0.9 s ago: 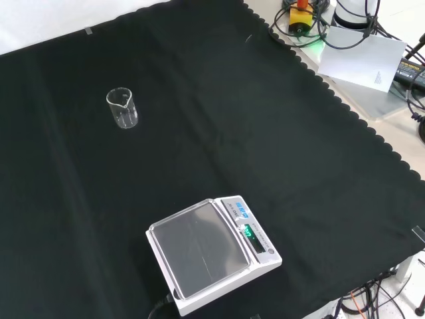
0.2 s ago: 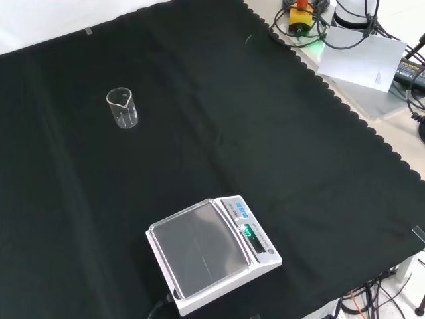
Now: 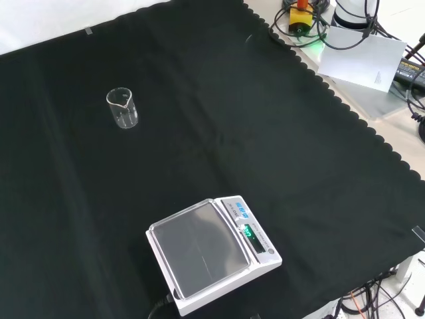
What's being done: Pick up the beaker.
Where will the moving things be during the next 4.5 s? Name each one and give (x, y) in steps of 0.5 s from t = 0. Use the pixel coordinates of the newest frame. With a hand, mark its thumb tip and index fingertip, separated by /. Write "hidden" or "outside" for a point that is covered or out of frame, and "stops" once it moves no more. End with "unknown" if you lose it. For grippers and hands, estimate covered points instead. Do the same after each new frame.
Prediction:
white five-fingered robot hand: outside outside (196, 27)/(133, 4) (172, 52)/(109, 28) (147, 80)/(85, 57) (135, 102)/(77, 82) (138, 114)/(83, 96) (143, 122)/(93, 108) (143, 121)/(102, 113) (138, 120)/(111, 114)

